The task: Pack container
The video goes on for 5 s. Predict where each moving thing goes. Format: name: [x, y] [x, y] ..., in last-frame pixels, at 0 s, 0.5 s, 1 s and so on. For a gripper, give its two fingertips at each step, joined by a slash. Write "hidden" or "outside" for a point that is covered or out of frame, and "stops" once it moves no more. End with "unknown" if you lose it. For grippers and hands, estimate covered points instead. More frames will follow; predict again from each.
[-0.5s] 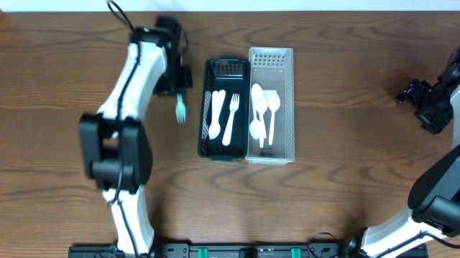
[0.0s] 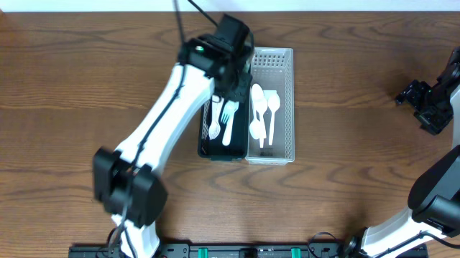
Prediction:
light teal plastic fork: [232, 102] [226, 101] [221, 100] stops
robot's left gripper: [235, 92]/[238, 93] [222, 98]/[243, 103] [161, 79]/[191, 79] [150, 110]/[173, 109] [127, 107]/[154, 107] [65, 187]/[123, 186] [58, 201]/[118, 199] stops
robot's right gripper: [399, 104]/[422, 126] [398, 103]/[421, 124] [363, 95]/[363, 95] [310, 91]/[310, 91] [321, 71]/[321, 71] [383, 129]/[401, 124] [370, 181]/[424, 163] [362, 204]/[412, 188] [364, 167]/[417, 156] [332, 144]/[372, 138] [325, 155]/[363, 149]

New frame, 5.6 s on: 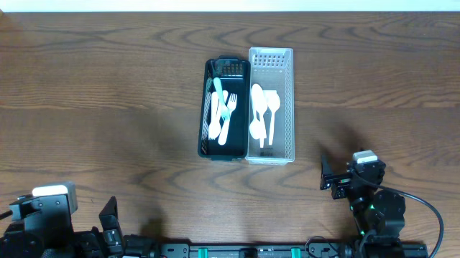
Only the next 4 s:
robot's left gripper: [59, 201]/[118, 199] [59, 201]/[118, 199] [58, 199]/[118, 197] [73, 130]/[125, 123] [116, 151]/[152, 143] [119, 154]/[154, 147] stops

